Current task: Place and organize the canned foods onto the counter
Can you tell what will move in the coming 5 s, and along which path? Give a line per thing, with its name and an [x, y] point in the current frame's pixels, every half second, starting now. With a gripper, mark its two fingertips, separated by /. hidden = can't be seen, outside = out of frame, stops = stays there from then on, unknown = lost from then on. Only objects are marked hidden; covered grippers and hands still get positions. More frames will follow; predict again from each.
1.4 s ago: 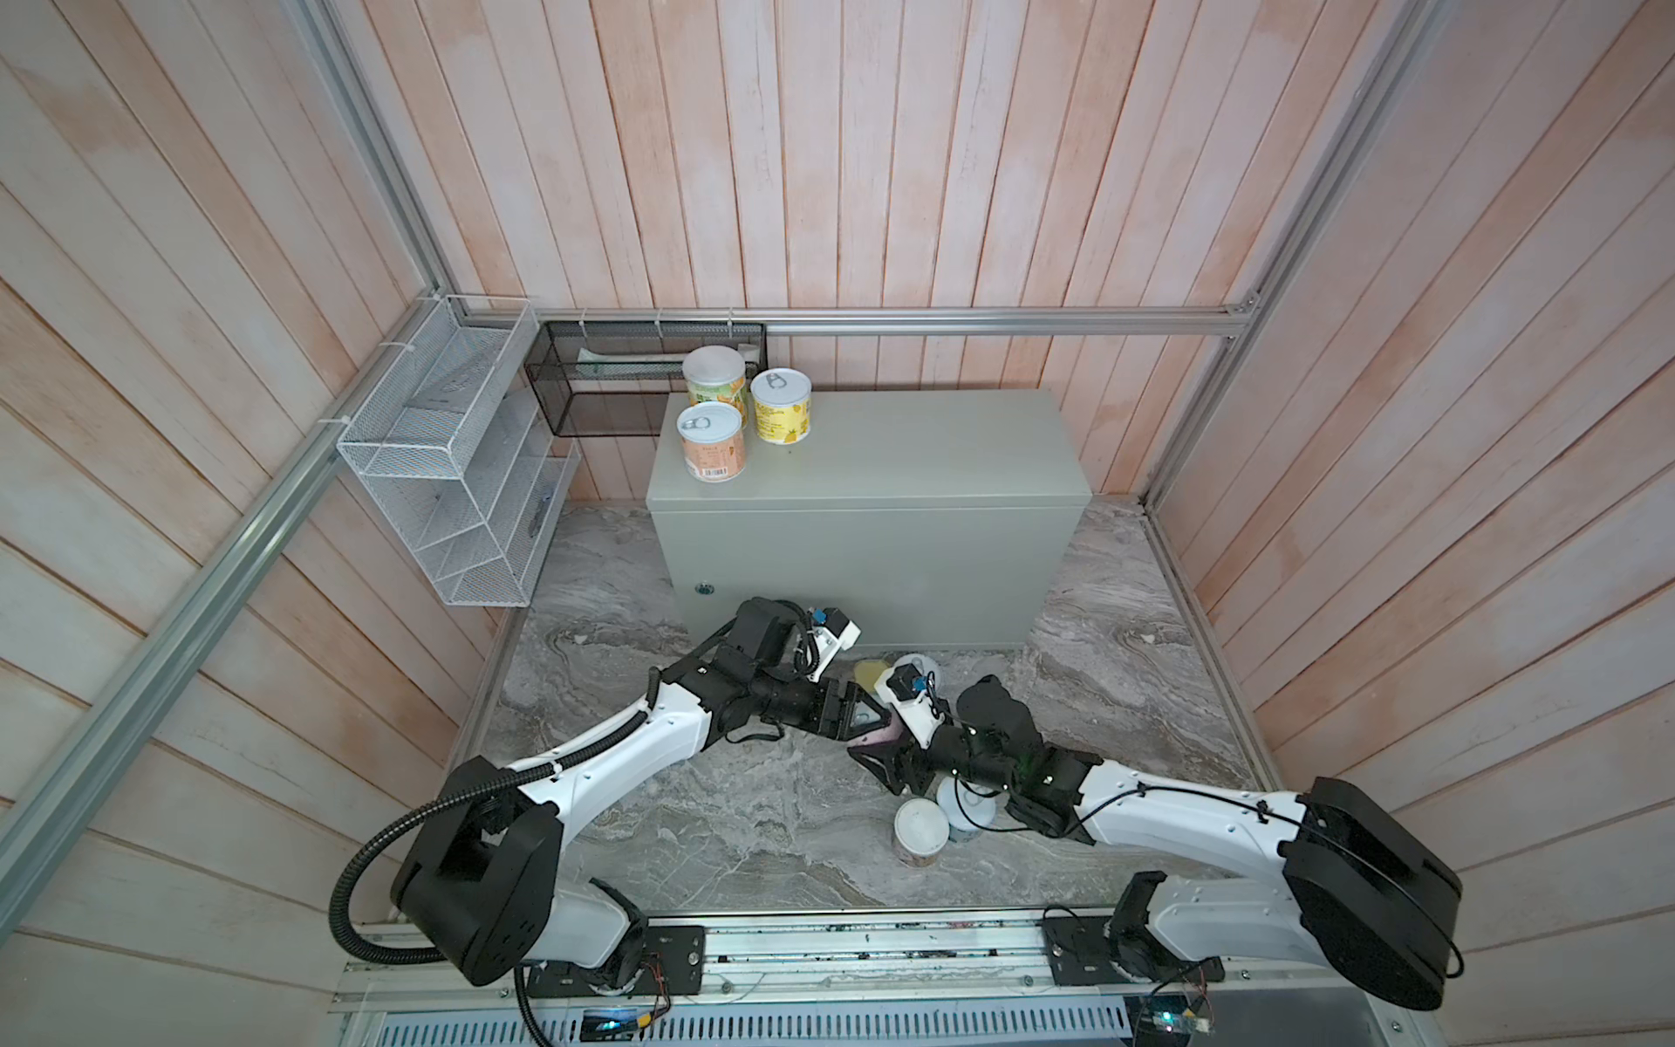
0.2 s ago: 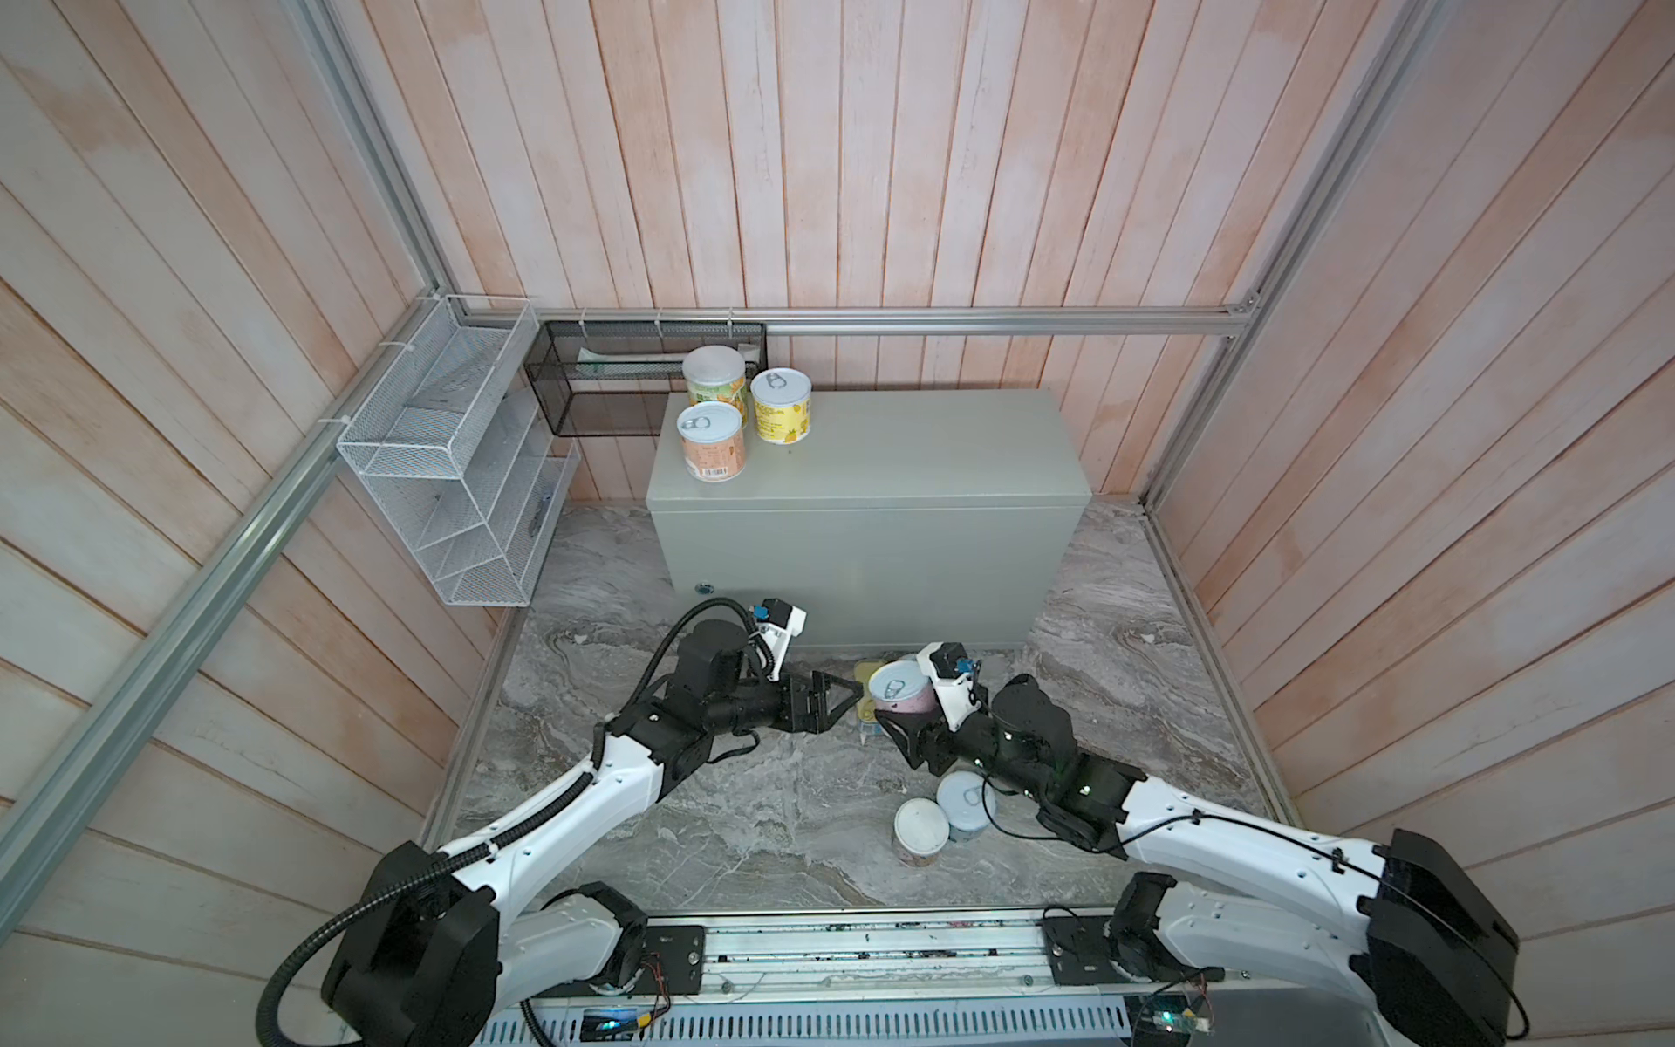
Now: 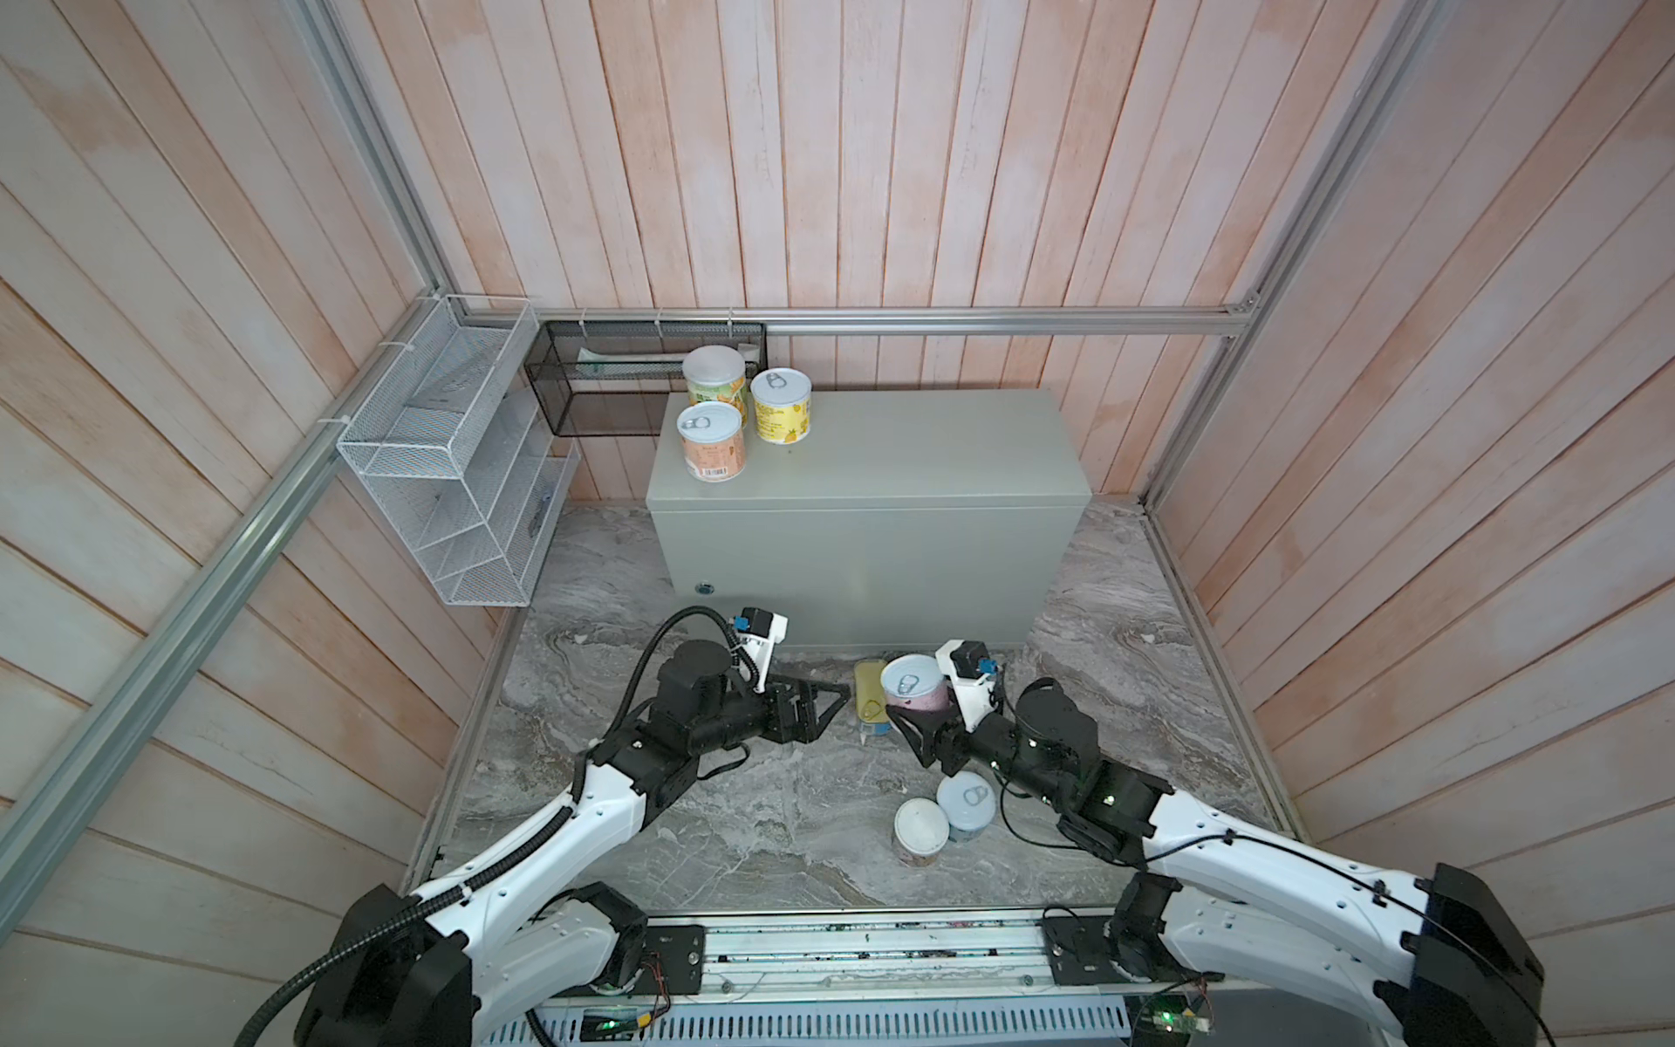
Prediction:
pink can: [913, 694] [961, 594] [1008, 494] [1010, 435] [930, 439] [836, 447] [808, 443] [795, 440] stops
robot's left gripper: [803, 684]/[848, 694] [780, 696]/[827, 715] [775, 698]/[821, 724] [777, 697]/[824, 725] [774, 701]/[823, 726] [773, 704]/[823, 726] [774, 710]/[824, 731] [773, 710]/[824, 731] [773, 708]/[824, 728] [774, 708]/[825, 729] [790, 705]/[840, 732]
robot's right gripper: [889, 707]/[926, 676] [932, 673]/[973, 644] [984, 506]/[1034, 485] [985, 423]/[1031, 406] [872, 465]/[907, 443] [809, 458]/[841, 432] [775, 458]/[808, 429] [761, 449]/[793, 419] [761, 457]/[798, 423] [811, 482]/[855, 449] [895, 575]/[942, 553]

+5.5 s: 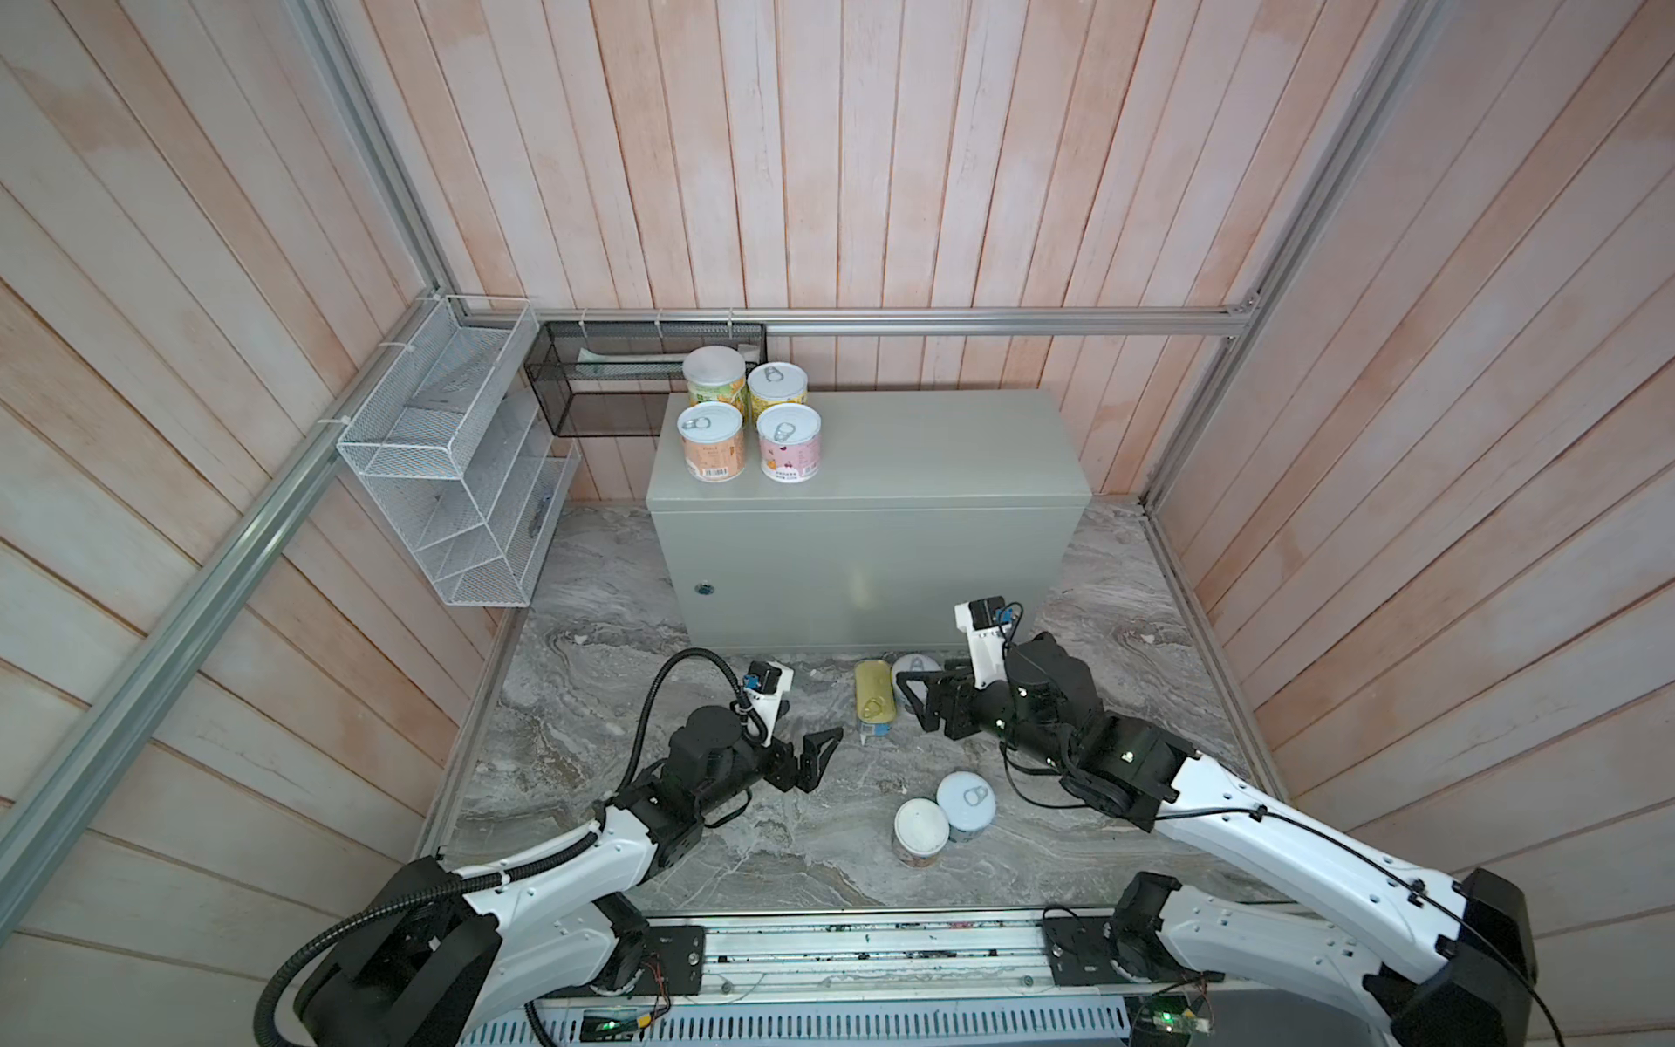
yellow-orange can with white lid: [919, 830] [919, 830] [919, 830] [919, 830] [919, 830] [919, 830] [919, 830] [918, 826] [916, 820] [886, 790] [841, 751]
robot's left gripper: [789, 704]/[841, 733] [782, 701]/[835, 727] [824, 721]/[875, 766] [853, 777]/[893, 832] [878, 812]/[918, 869] [896, 812]/[941, 869] [894, 805]/[944, 858] [894, 804]/[944, 854] [907, 800]/[942, 834] [873, 767]/[911, 794] [825, 732]/[865, 750]
robot's right gripper: [899, 677]/[945, 666] [891, 788]/[936, 770] [923, 779]/[969, 769] [958, 768]/[1001, 768] [965, 760]/[1008, 762] [973, 749]/[1014, 752] [984, 746]/[1025, 751] [987, 748]/[1028, 754] [983, 750]/[1025, 756] [959, 749]/[1005, 747] [898, 762]/[947, 734]

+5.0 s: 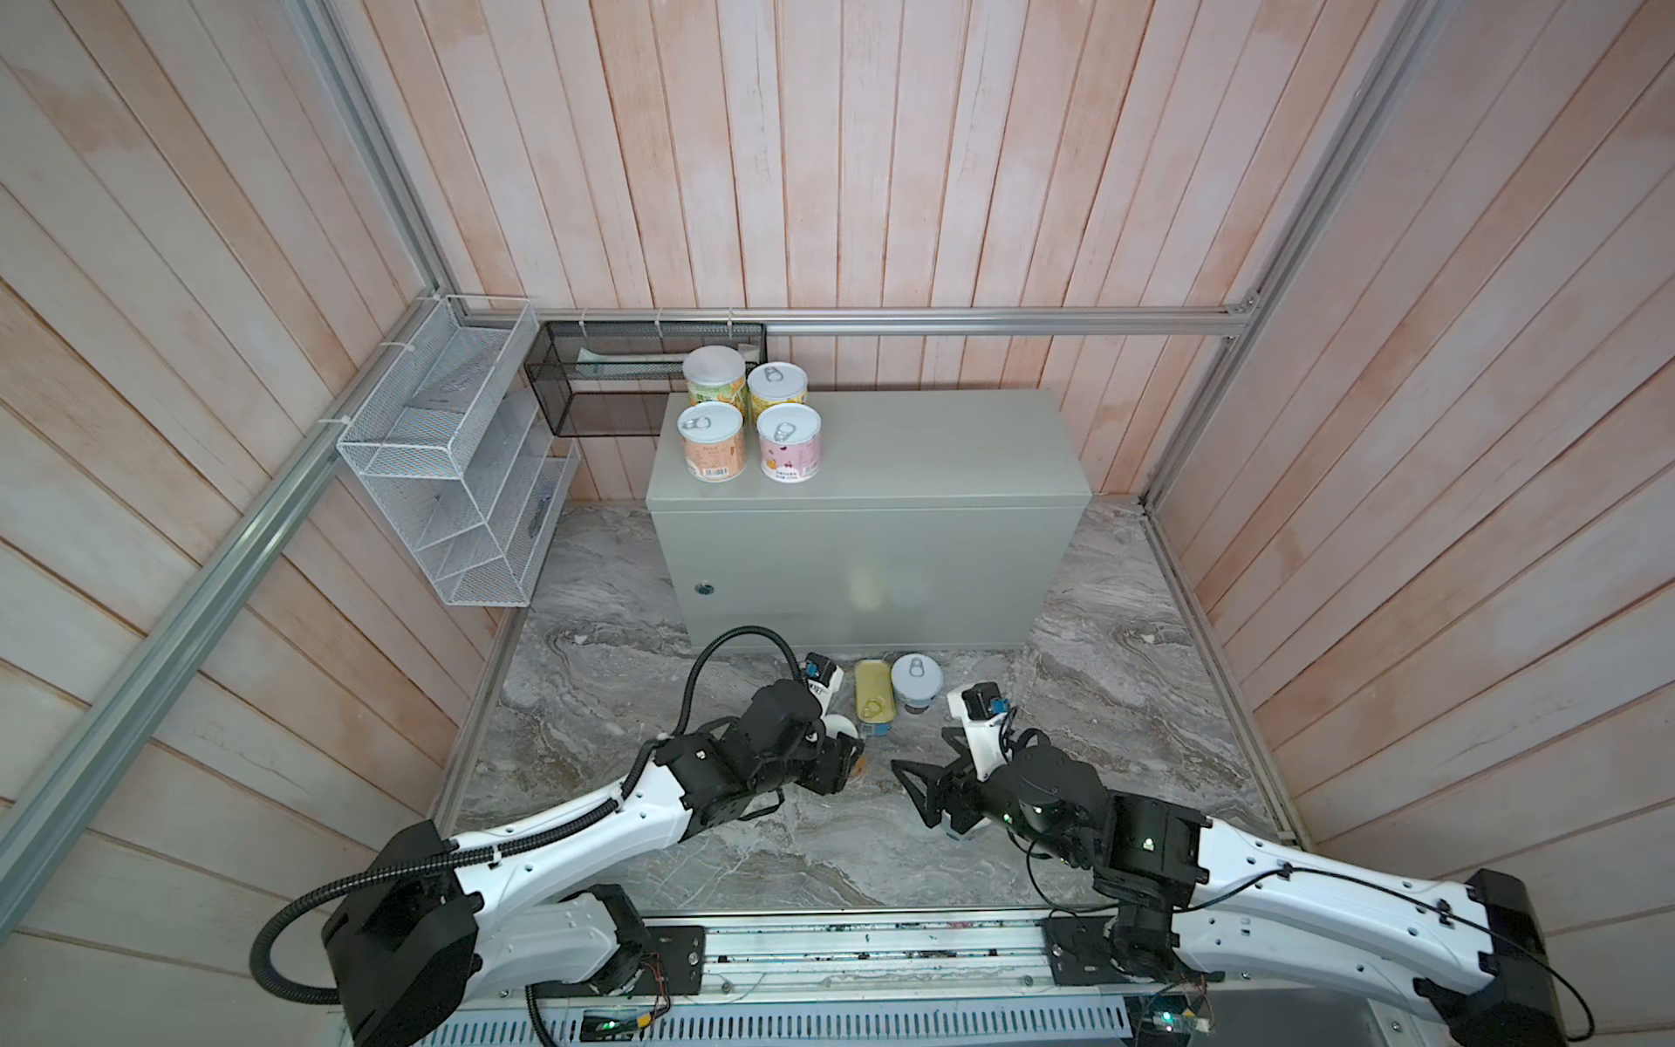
yellow-orange can with white lid: [837, 749] [788, 736] [781, 731] [786, 726] [794, 721] [798, 718] [800, 716] [803, 716] [806, 715] [824, 701] [846, 684]
robot's left gripper: [820, 731]/[860, 748] [764, 722]/[806, 730] [749, 718]/[789, 720] [756, 716]/[795, 719] [773, 710]/[809, 716] [775, 702]/[810, 708] stops
robot's right gripper: [894, 763]/[943, 733] [857, 754]/[902, 713] [835, 739]/[875, 695] [794, 754]/[824, 705] [781, 749]/[808, 702] [774, 748]/[796, 708] [775, 747]/[794, 711] [775, 741]/[798, 703] [774, 733]/[799, 693] [774, 729]/[794, 694] [825, 690]/[853, 671]

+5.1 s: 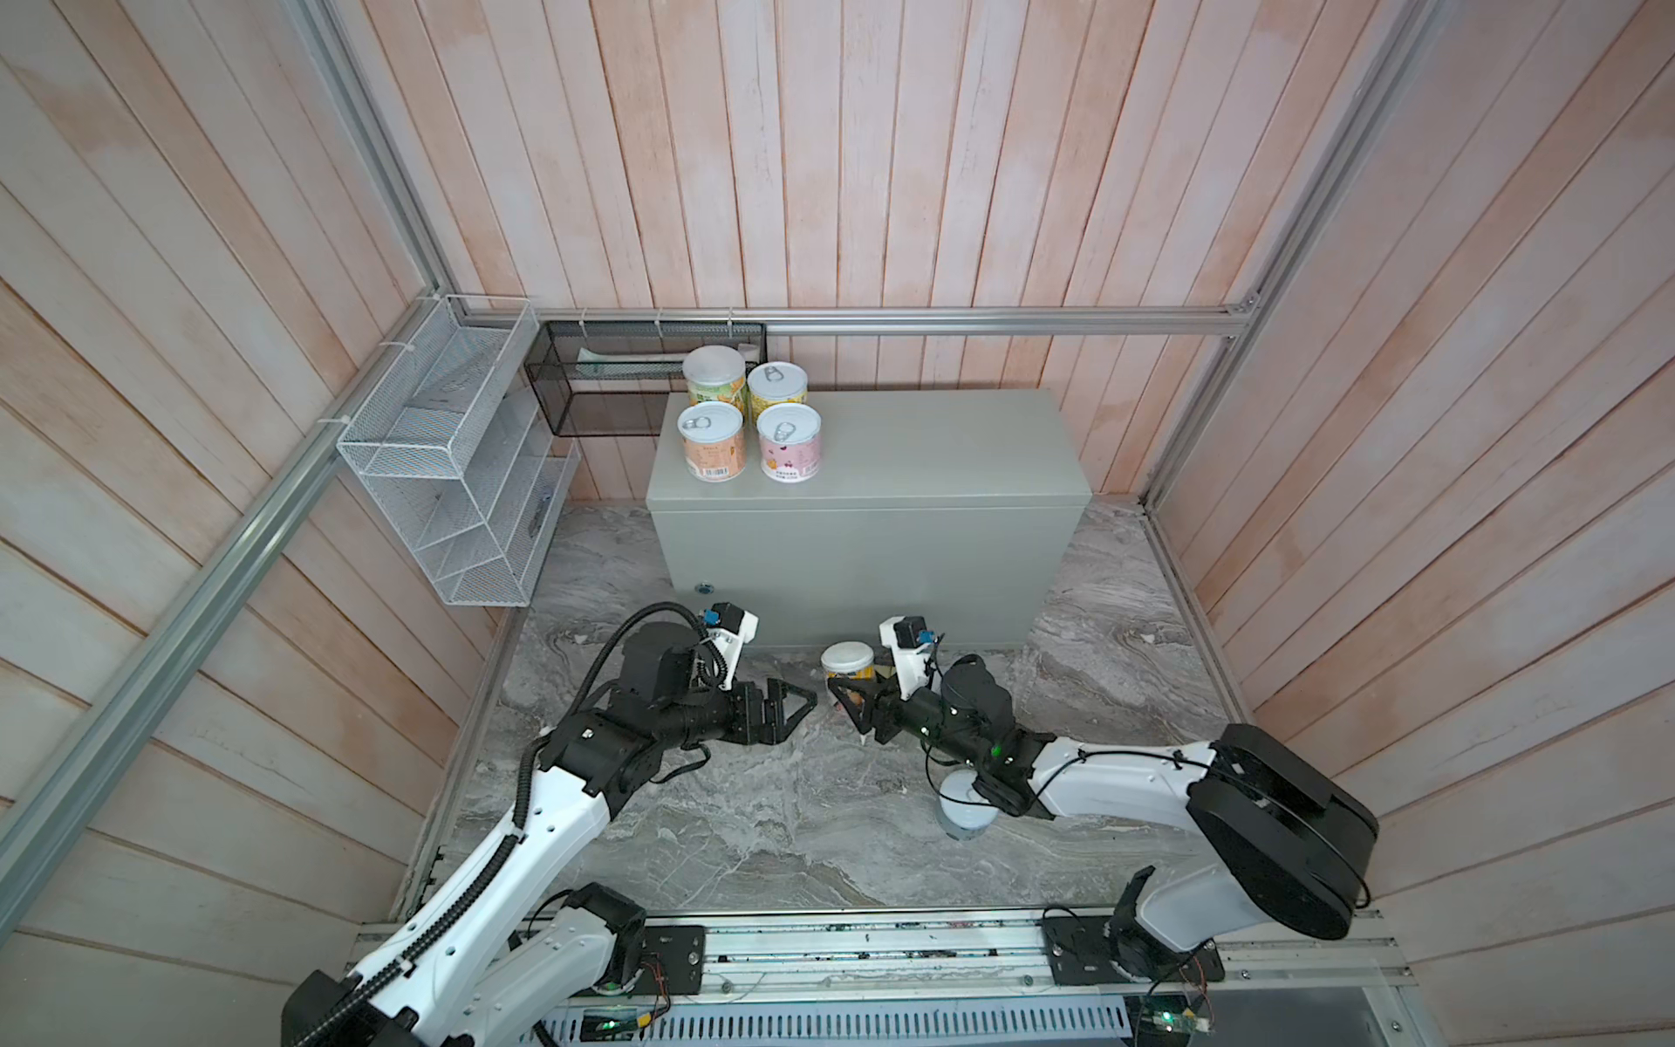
yellow-orange can with white lid: [851, 681] [913, 658] [953, 627] [954, 556] [935, 458] [906, 385] [879, 366] [864, 385] [848, 377] stops
robot's right gripper: [830, 682]/[859, 663] [881, 651]/[911, 633] [947, 633]/[982, 616] [913, 559]/[954, 546] [904, 447]/[945, 438] [878, 391]/[921, 375] [853, 365]/[894, 351] [837, 382]/[875, 372] [822, 375]/[858, 364] stops

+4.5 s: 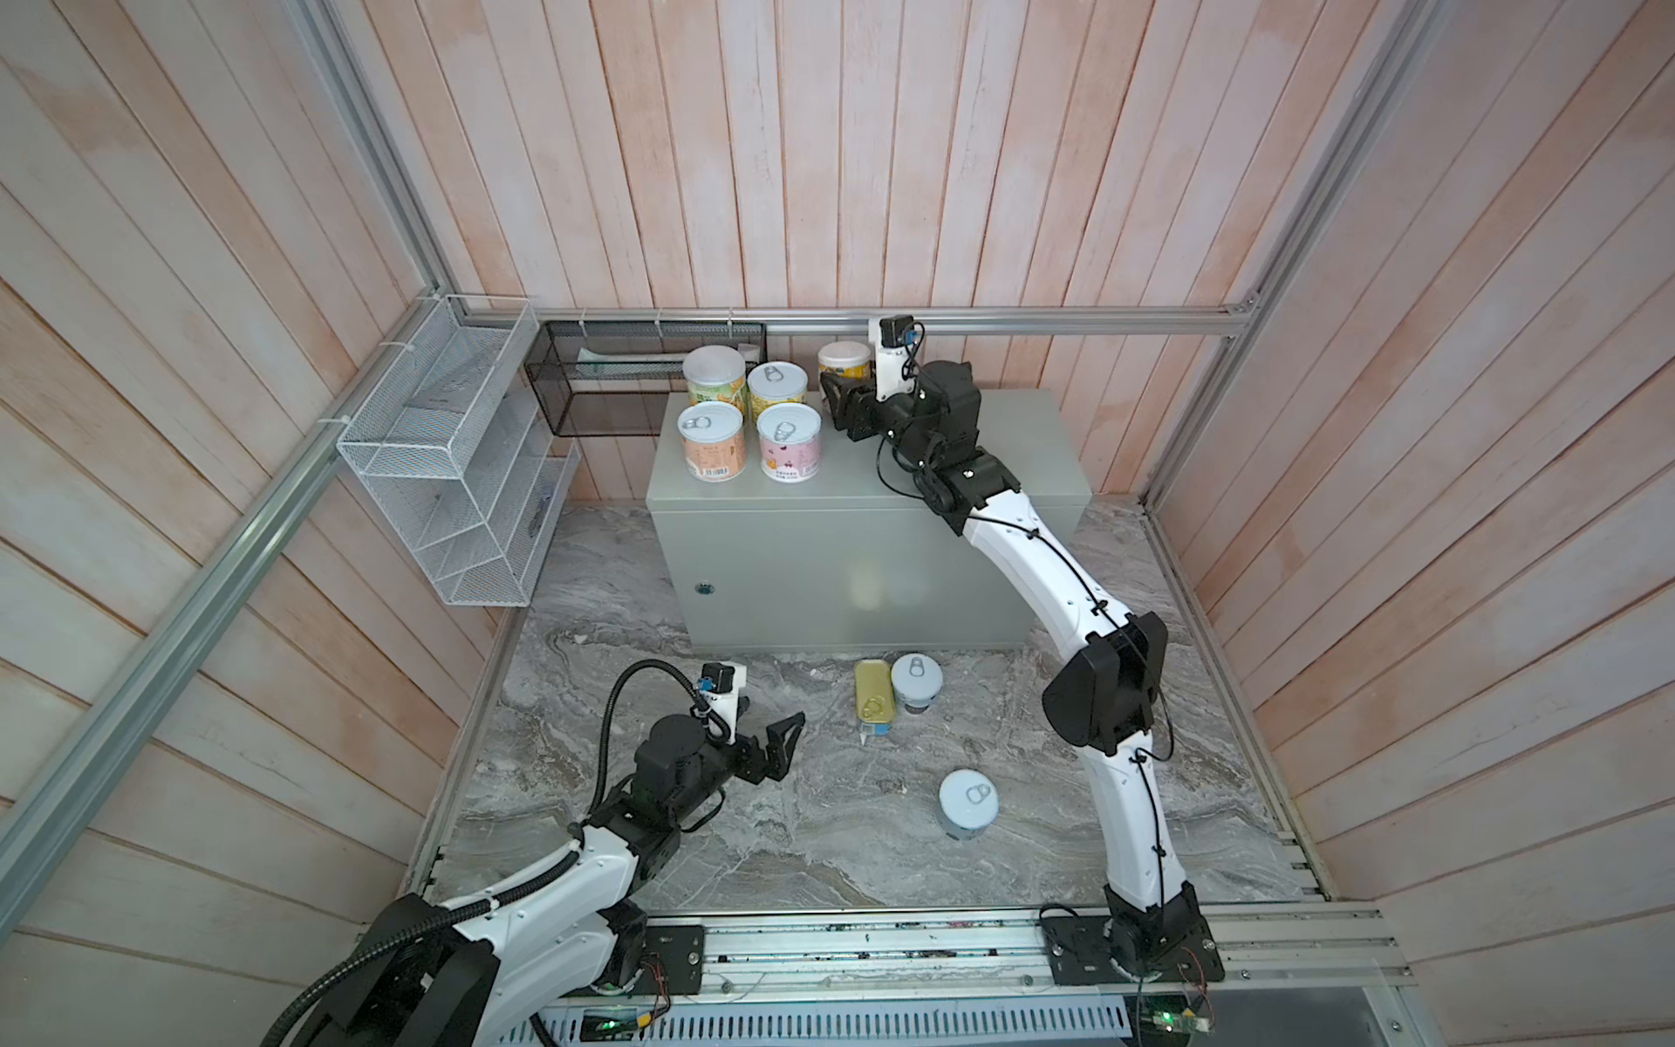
robot's left gripper: [749, 700]/[802, 718] [751, 700]/[804, 718] [751, 700]/[804, 717] [749, 698]/[803, 714] [755, 699]/[807, 716] [760, 698]/[814, 719] [815, 709]/[877, 733] [883, 743]/[944, 781] [913, 754]/[971, 801] [942, 766]/[997, 816] [942, 774]/[997, 823]
robot's right gripper: [817, 376]/[857, 364] [814, 383]/[869, 364] [818, 368]/[876, 347] [864, 387]/[929, 361] [928, 518]/[991, 495] [970, 618]/[1031, 609] [997, 664]/[1056, 665] [1011, 689]/[1067, 690] [1024, 704]/[1077, 709] stops

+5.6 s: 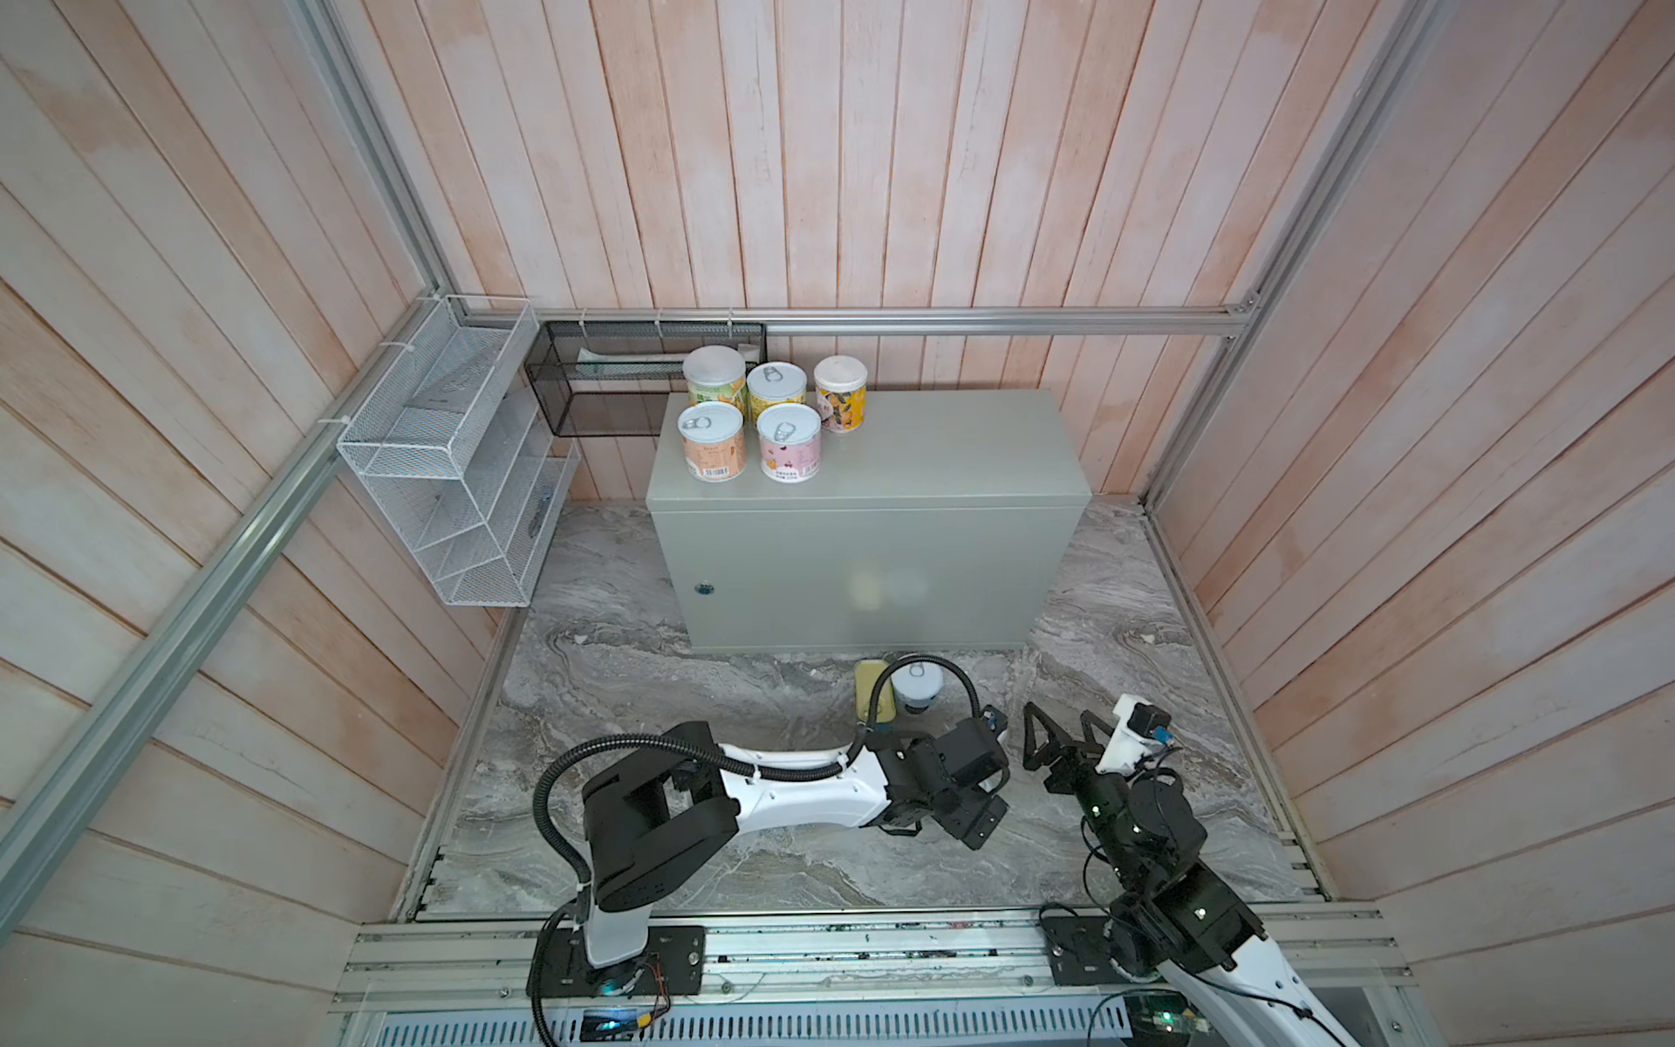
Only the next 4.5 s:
light blue can: hidden hidden hidden [892, 754] [853, 745] [807, 737] [774, 731] [774, 730] [778, 728] [789, 721]
robot's left gripper: [940, 769]/[993, 815] [938, 765]/[979, 801] [904, 735]/[947, 763] [875, 731]/[919, 755] [832, 716]/[877, 731] [781, 716]/[825, 722] [742, 715]/[787, 715] [745, 718]/[789, 717] [755, 715]/[797, 713] [763, 708]/[804, 704]
robot's right gripper: [1030, 705]/[1083, 714] [1031, 705]/[1084, 715] [1021, 708]/[1073, 715] [987, 715]/[1039, 713] [954, 694]/[1006, 682] [905, 677]/[956, 655] [852, 676]/[896, 639] [818, 707]/[850, 657] [794, 735]/[816, 676] [776, 744]/[794, 684]

